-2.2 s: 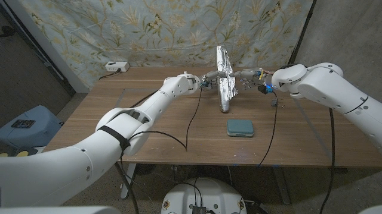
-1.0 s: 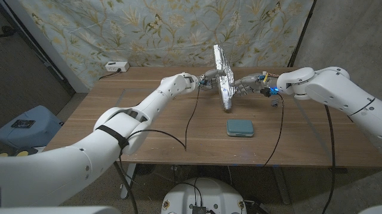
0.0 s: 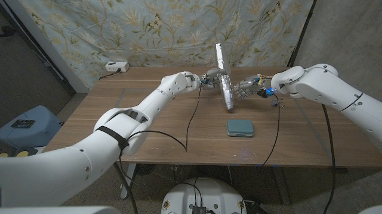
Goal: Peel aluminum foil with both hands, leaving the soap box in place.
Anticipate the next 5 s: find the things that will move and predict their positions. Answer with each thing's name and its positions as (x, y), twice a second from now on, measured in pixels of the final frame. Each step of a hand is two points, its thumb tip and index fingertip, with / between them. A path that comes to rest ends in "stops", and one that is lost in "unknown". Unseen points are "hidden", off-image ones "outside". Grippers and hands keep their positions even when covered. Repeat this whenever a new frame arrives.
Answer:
aluminum foil roll: (224, 76) (226, 78) (227, 79) (228, 80) (229, 81) (229, 83) (229, 83) (230, 82) (231, 82) stops
right robot hand: (233, 90)/(235, 93) (234, 92)/(236, 95) (239, 91)/(238, 95) (241, 91)/(240, 95) (242, 90)/(241, 95) (242, 91)/(242, 95) (244, 91)/(243, 95) (247, 89)/(246, 93) (249, 88)/(248, 92) stops

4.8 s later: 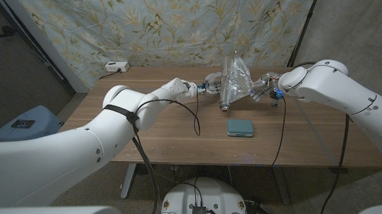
left robot hand: (224, 74)/(230, 82) (225, 74)/(231, 82) (227, 74)/(232, 81) (227, 75)/(233, 82) (228, 76)/(234, 83) stops
right robot hand: (251, 87)/(250, 92) (252, 87)/(250, 91) (252, 87)/(251, 91) (251, 86)/(250, 90) (250, 85)/(249, 89) (249, 84)/(248, 88) (248, 83)/(247, 88) (248, 80)/(247, 85) (249, 78)/(248, 83) (252, 75)/(250, 81) (254, 72)/(252, 78)

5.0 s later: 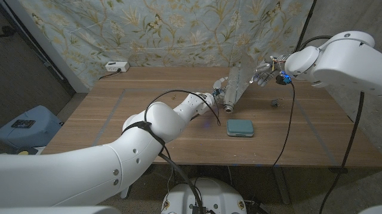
right robot hand: (254, 72)/(252, 78) (257, 68)/(255, 75) (260, 65)/(258, 72) (262, 63)/(260, 70) (263, 63)/(260, 70) (260, 61)/(258, 68) (258, 60)/(256, 67) (257, 59)/(256, 67) (260, 58)/(258, 65) (263, 55)/(261, 62) (266, 53)/(264, 60)

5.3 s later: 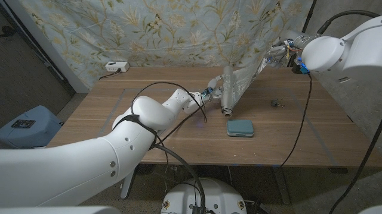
aluminum foil roll: (239, 80) (241, 79) (244, 79) (244, 78) (244, 76) (244, 75) (245, 74) (245, 75) (244, 77) (241, 80) (237, 80)
left robot hand: (223, 77)/(230, 85) (222, 77)/(229, 85) (220, 77)/(229, 85) (220, 77)/(229, 86) (220, 78)/(229, 87) (221, 78)/(229, 87) (222, 78)/(230, 87) (220, 79)/(229, 88) (218, 80)/(227, 90) (216, 81)/(226, 91) (212, 81)/(221, 91)
right robot hand: (267, 52)/(266, 59) (272, 51)/(269, 57) (276, 49)/(273, 55) (278, 48)/(275, 53) (279, 47)/(276, 51) (280, 44)/(278, 49) (282, 42)/(279, 47) (282, 40)/(280, 46) (281, 40)/(279, 46) (276, 42)/(275, 46) (271, 42)/(269, 47)

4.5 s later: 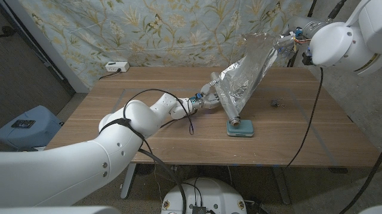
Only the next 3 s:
aluminum foil roll: (241, 80) (237, 80) (232, 80) (230, 79) (228, 78) stops
left robot hand: (216, 81)/(226, 91) (212, 81)/(221, 91) (208, 80)/(218, 90) (206, 79)/(216, 89) (203, 78)/(214, 88) stops
right robot hand: (276, 42)/(275, 46) (271, 42)/(269, 47) (265, 42)/(264, 46) (264, 41)/(263, 46) (263, 41)/(263, 46) (263, 40)/(262, 46) (266, 42)/(265, 47)

